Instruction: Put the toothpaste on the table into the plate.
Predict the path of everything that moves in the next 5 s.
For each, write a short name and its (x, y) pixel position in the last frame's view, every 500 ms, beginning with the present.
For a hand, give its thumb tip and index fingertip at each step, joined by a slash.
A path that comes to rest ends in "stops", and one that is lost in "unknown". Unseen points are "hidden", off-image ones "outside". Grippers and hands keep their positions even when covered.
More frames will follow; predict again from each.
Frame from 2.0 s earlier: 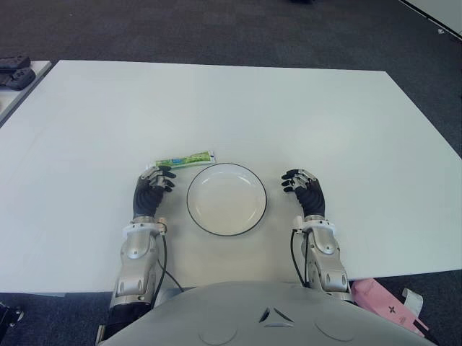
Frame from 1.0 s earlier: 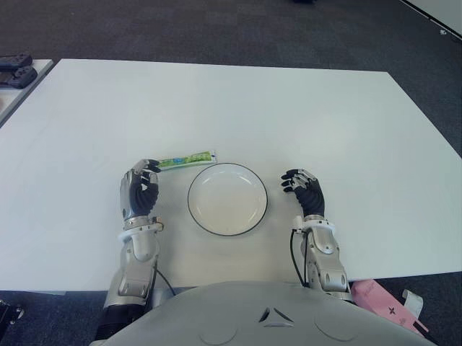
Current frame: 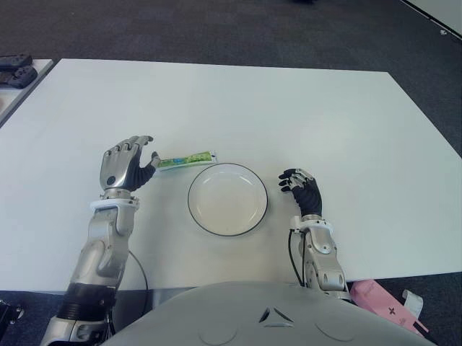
green toothpaste tube: (183, 161) (183, 161) (183, 161) (184, 162) (186, 165) (188, 170) (190, 174) (190, 174) (190, 170) (188, 167) (186, 164)
left robot hand: (155, 153)/(152, 139) (169, 150)/(163, 127) (178, 153)/(175, 132) (186, 165)/(186, 146) (188, 176)/(192, 158) (188, 181)/(194, 162) (187, 185)/(196, 166) (189, 185)/(198, 165) (191, 181)/(200, 161) (190, 175)/(198, 158) (188, 169)/(194, 156)

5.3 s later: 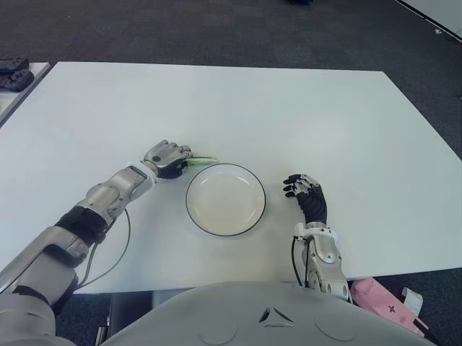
green toothpaste tube: (185, 162) (182, 163) (179, 164) (169, 160) (157, 150) (165, 131) (193, 135) (221, 161) (233, 180) (233, 185) (234, 191)
left robot hand: (186, 166)/(192, 155) (184, 165)/(190, 155) (182, 165)/(186, 155) (172, 159)/(175, 150) (162, 150)/(162, 139) (172, 136)/(167, 121) (195, 143)/(194, 126) (222, 170)/(226, 152) (234, 187)/(241, 170) (234, 193)/(241, 176) (237, 199)/(245, 172)

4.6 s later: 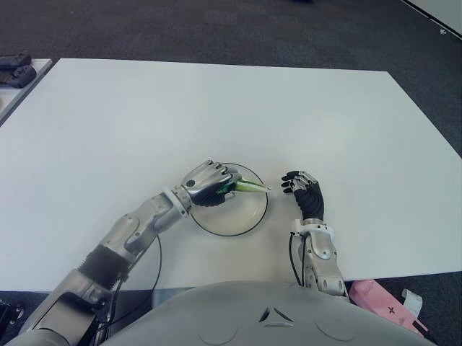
green toothpaste tube: (233, 186) (234, 192) (234, 198) stops
left robot hand: (234, 194)/(241, 177) (238, 201)/(246, 171) (242, 208)/(252, 165) (228, 193)/(232, 159) (209, 172)/(206, 151) (189, 152)/(180, 144) (171, 157)/(170, 151) (163, 165)/(170, 160) (170, 169)/(178, 167) (179, 175)/(188, 174) (181, 172)/(190, 172)

